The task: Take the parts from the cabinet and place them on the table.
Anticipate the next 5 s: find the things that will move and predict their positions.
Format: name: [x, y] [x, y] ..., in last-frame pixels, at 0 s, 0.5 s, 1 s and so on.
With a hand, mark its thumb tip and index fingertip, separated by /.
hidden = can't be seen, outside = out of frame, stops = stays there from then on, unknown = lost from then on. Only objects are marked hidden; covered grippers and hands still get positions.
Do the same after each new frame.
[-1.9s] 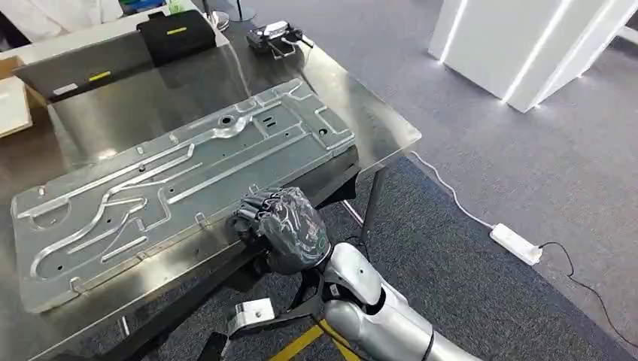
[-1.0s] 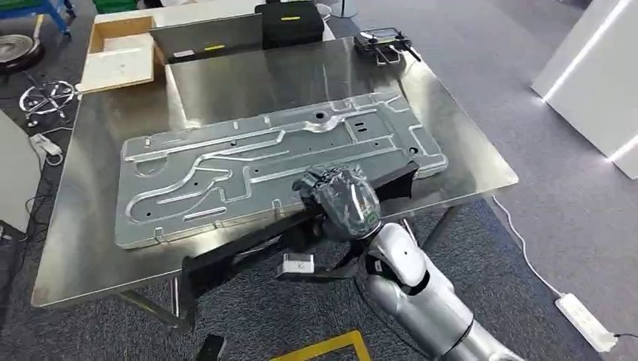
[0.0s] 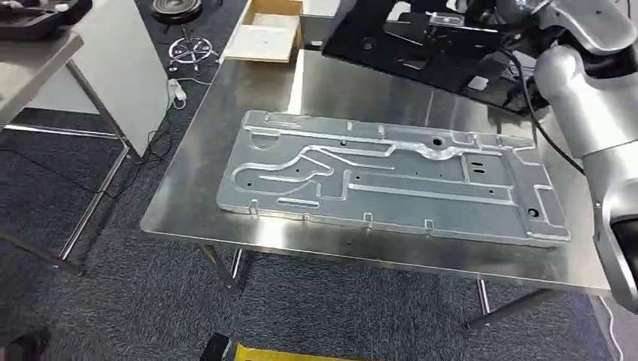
black plastic panel: [461, 55] [480, 63] [499, 71] [518, 80] [488, 91] [481, 113] [494, 118] [480, 137] [465, 155] [466, 160] [470, 162]
right robot hand: [475, 18]/[478, 2] [497, 31]/[498, 6] [520, 45]/[518, 10] [542, 58]/[538, 14] [523, 50]/[537, 17] [531, 86]/[549, 41] [559, 93]/[581, 52] [583, 92]/[606, 54] [607, 90]/[631, 56] outside outside

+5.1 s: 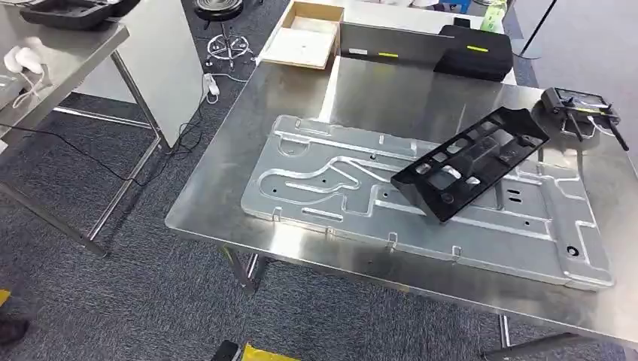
black plastic panel: [471, 163] [452, 144] [456, 129] [448, 118] [445, 113] [444, 108] [453, 100] [481, 101] hidden hidden hidden

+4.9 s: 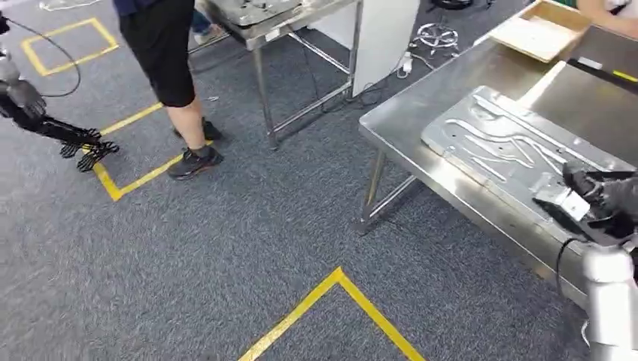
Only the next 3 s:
right robot hand: [568, 168]/[602, 178] [604, 199]/[634, 212] [585, 202]/[625, 220] [574, 195]/[621, 211] [583, 207]/[626, 231] [593, 228]/[633, 254] [589, 221]/[630, 247]

